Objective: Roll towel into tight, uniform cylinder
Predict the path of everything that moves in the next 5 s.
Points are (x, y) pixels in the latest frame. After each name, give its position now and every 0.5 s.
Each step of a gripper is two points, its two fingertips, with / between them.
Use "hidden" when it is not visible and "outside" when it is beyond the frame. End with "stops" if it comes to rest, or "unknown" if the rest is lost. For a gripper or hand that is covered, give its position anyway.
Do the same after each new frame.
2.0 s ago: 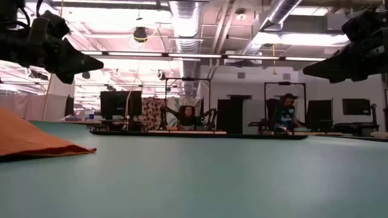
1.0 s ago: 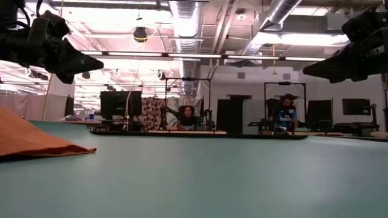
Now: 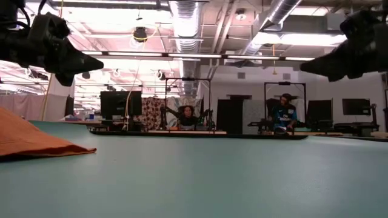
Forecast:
orange towel: (27, 137) (27, 137) (27, 137) (27, 137) (27, 137) (26, 137) (27, 135) (34, 126) (102, 126) (129, 128) (132, 129)
left gripper: (104, 64)/(103, 67) outside outside outside outside outside (61, 5)/(64, 6) (59, 12)/(62, 14) (70, 40)/(88, 41) (72, 100)/(87, 98) (43, 132)/(61, 122)
right gripper: (300, 68)/(300, 66) (261, 49)/(261, 46) (221, 30)/(222, 25) (182, 11)/(184, 5) (70, 72)/(67, 65) (42, 119)/(44, 110) (47, 149)/(53, 138) (96, 122)/(98, 117) (180, 85)/(182, 83) (217, 91)/(219, 90) (221, 95)/(223, 93)

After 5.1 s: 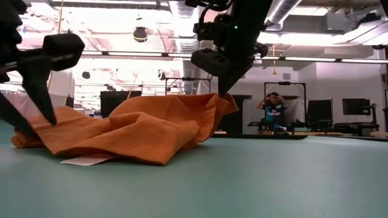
orange towel: (132, 129) (132, 129) (133, 128) (137, 120) (144, 96) (153, 63) (141, 101) (133, 110) (128, 112) stops
left gripper: (36, 136)/(55, 125) (38, 139)/(58, 127) (55, 143)/(75, 130) (86, 95)/(95, 90) (100, 52)/(104, 50) (103, 13)/(107, 10) (96, 49)/(101, 46) (108, 50)/(113, 47) (119, 45)/(124, 43) (110, 51)/(114, 49) (106, 52)/(110, 50)
right gripper: (221, 95)/(223, 93) (221, 95)/(223, 93) (221, 95)/(223, 93) (225, 93)/(228, 92) (231, 69)/(234, 67) (238, 29)/(240, 27) (246, 66)/(249, 64) (174, 68)/(178, 65) (98, 72)/(104, 66) (91, 104)/(100, 94) (105, 104)/(109, 100)

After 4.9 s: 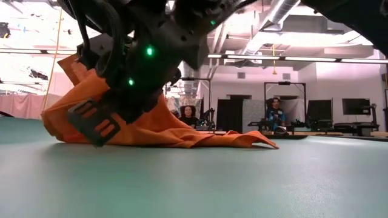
orange towel: (126, 114) (134, 112) (141, 110) (146, 108) (142, 112) (138, 115) (139, 114) (159, 95) (177, 87) (185, 77) (183, 66)
left gripper: (107, 52)/(112, 50) (101, 51)/(105, 49) (96, 50)/(99, 48) (90, 51)/(93, 49) (87, 59)/(91, 57) (84, 67)/(88, 65) (82, 70)/(86, 69) (85, 56)/(90, 54) (115, 28)/(119, 27) (128, 16)/(132, 15) (108, 12)/(113, 10)
right gripper: (97, 105)/(101, 102) (139, 96)/(142, 94) (180, 88)/(183, 85) (213, 84)/(216, 82) (212, 102)/(215, 100) (210, 120)/(214, 117) (209, 134)/(213, 131) outside (213, 7)/(216, 5) (219, 13)/(222, 12) outside

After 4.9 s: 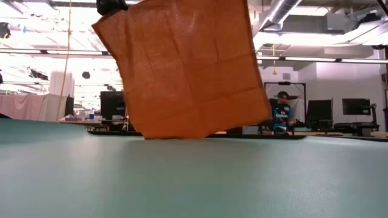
orange towel: (188, 65) (163, 69) (170, 87) (175, 104) (173, 116) (196, 117) (188, 132) (170, 140) stops
left gripper: (122, 11)/(127, 9) (52, 14)/(57, 12) (0, 30)/(3, 28) (80, 52)/(84, 50) (112, 60)/(116, 57) (127, 71)/(130, 68) (121, 97)/(125, 94) (113, 107)/(119, 105) (111, 107)/(118, 105) (109, 107)/(116, 105) (92, 99)/(104, 99)
right gripper: outside outside outside (211, 35)/(215, 32) (240, 75)/(243, 72) (285, 77)/(288, 75) (285, 78)/(293, 75) (244, 49)/(252, 51) (255, 87)/(259, 83) (266, 125)/(265, 116) (273, 144)/(271, 133)

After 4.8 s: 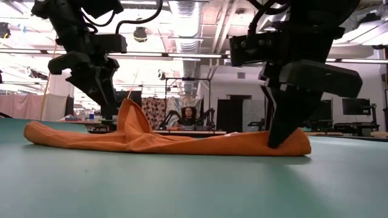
orange towel: (170, 140) (174, 140) (178, 139) (181, 139) (183, 139) (184, 138) (183, 110) (181, 78) (185, 76) (195, 92) (195, 120)
left gripper: (107, 107)/(115, 105) (69, 87)/(87, 90) (45, 84)/(69, 88) (42, 107)/(64, 106) (39, 130)/(58, 123) (43, 133)/(53, 128) (67, 78)/(72, 76) (94, 32)/(98, 29) (108, 44)/(111, 43) (111, 73)/(115, 72) (90, 104)/(94, 102)
right gripper: (272, 148)/(269, 136) (274, 137)/(274, 130) (278, 131)/(279, 126) (284, 131)/(284, 126) (290, 131)/(290, 126) (289, 126)/(290, 122) (273, 72)/(274, 69) (255, 24)/(258, 21) (251, 29)/(254, 27) (256, 50)/(259, 48) (269, 85)/(271, 83)

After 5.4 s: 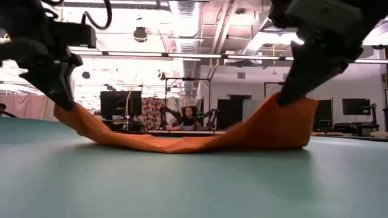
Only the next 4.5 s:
orange towel: (189, 138) (185, 142) (181, 146) (181, 147) (182, 147) (183, 147) (185, 147) (194, 148) (207, 153) (163, 164)
left gripper: (68, 110)/(73, 107) (79, 96)/(83, 94) (91, 83)/(94, 80) (66, 124)/(70, 121) (62, 140)/(67, 138) (88, 136)/(91, 134) (103, 118)/(106, 117) (81, 130)/(85, 128) (84, 141)/(90, 139) (95, 136)/(99, 134)
right gripper: (281, 105)/(281, 101) (252, 101)/(251, 98) (224, 97)/(222, 95) (227, 107)/(229, 105) (263, 133)/(266, 132) (257, 123)/(257, 121) (215, 105)/(214, 102) (231, 142)/(234, 140) (223, 136)/(226, 134) (189, 125)/(188, 121)

